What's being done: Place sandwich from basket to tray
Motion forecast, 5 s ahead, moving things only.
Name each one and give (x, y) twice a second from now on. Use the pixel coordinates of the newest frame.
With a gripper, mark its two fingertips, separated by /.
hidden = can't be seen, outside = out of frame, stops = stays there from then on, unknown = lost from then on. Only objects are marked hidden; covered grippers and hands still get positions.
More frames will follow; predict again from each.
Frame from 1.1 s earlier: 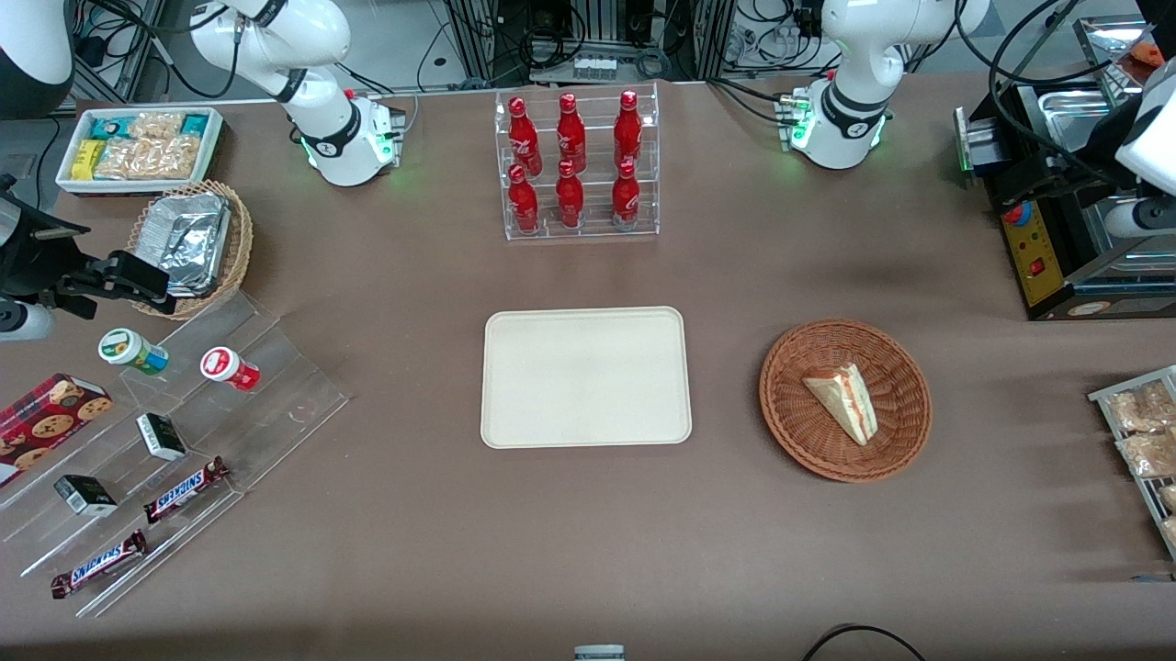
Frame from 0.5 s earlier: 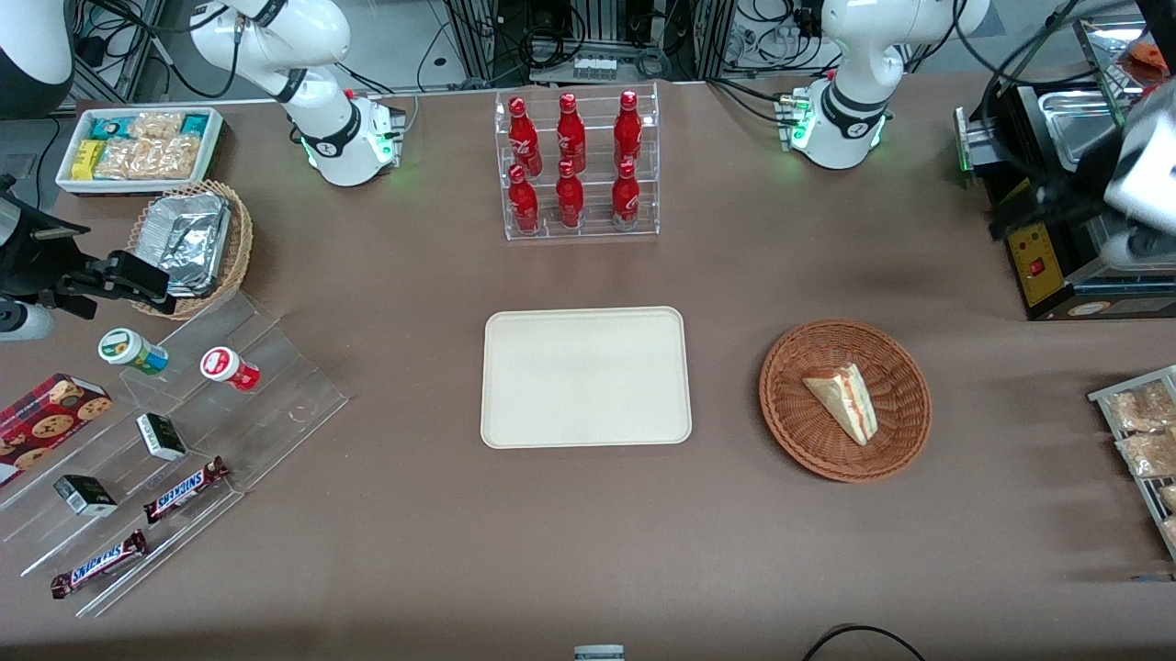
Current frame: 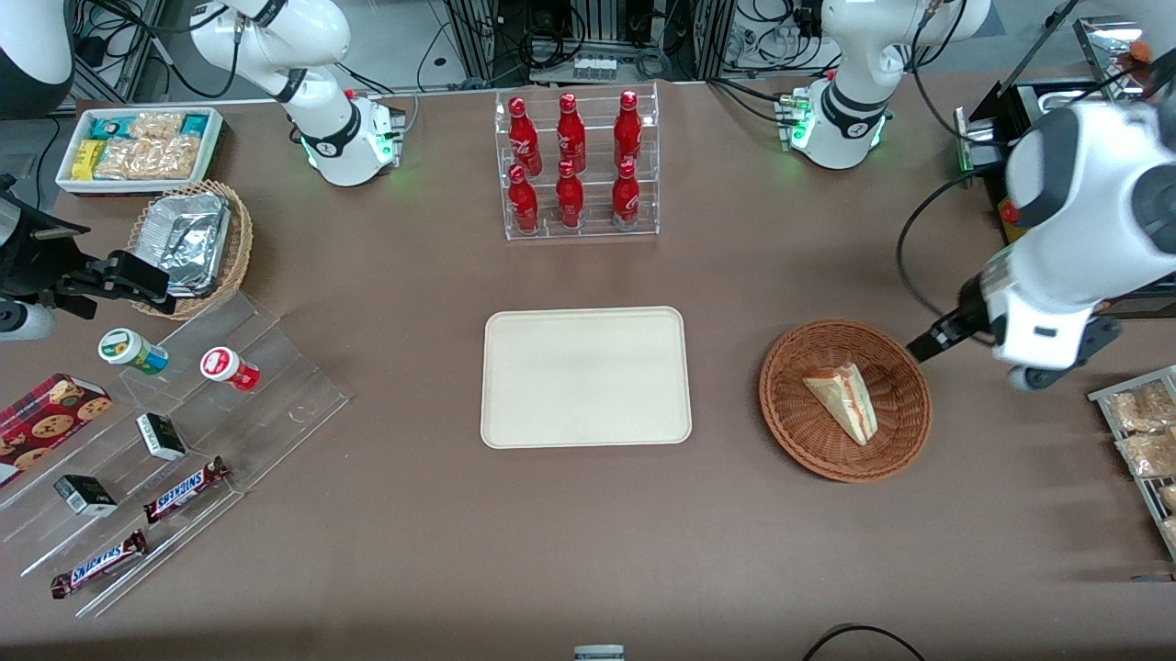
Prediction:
wrapped triangular sandwich: (843, 400) (843, 400) (843, 400) (843, 400) (842, 395) (833, 370) (706, 366) (616, 368) (583, 370) stops
gripper: (917, 349)/(966, 315) (869, 399)/(904, 359) (847, 395)/(879, 360) (829, 394)/(861, 362) (839, 392)/(850, 381) (839, 348)/(846, 343) (693, 335)/(702, 332) (602, 340)/(610, 339) (577, 348)/(585, 347) (574, 349)/(587, 348) (557, 349)/(605, 340)

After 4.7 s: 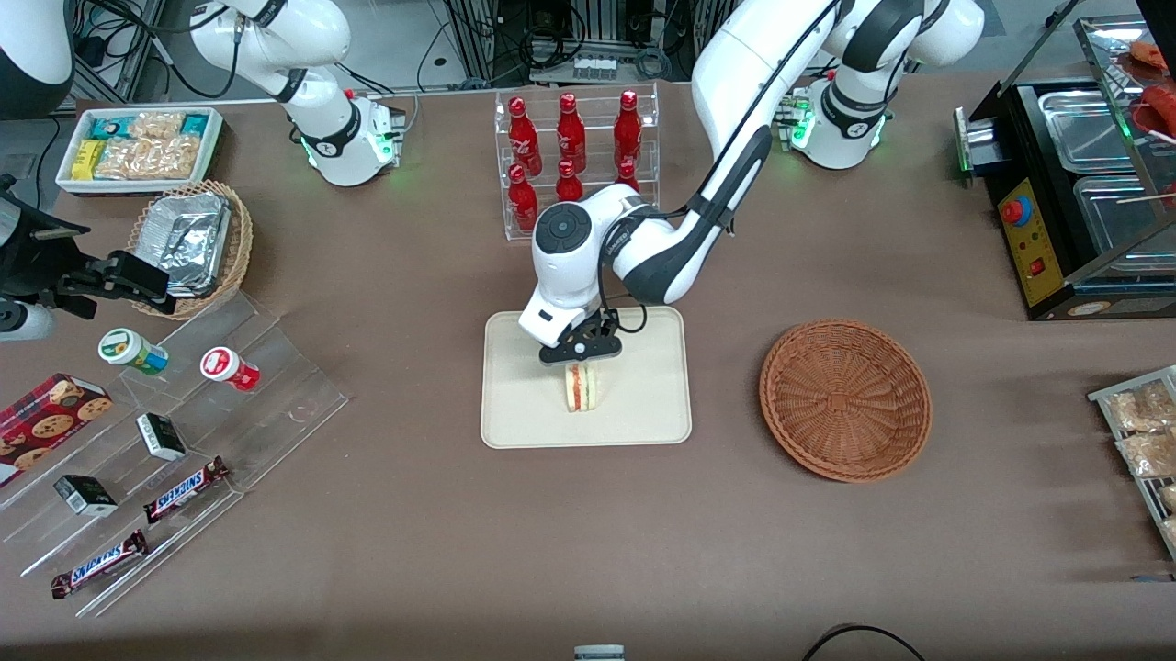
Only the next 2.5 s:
gripper: (563, 352)/(593, 347) (587, 331)/(643, 314) (752, 304)/(815, 272) (935, 285)/(1007, 261) (1009, 253)/(1086, 242) unknown

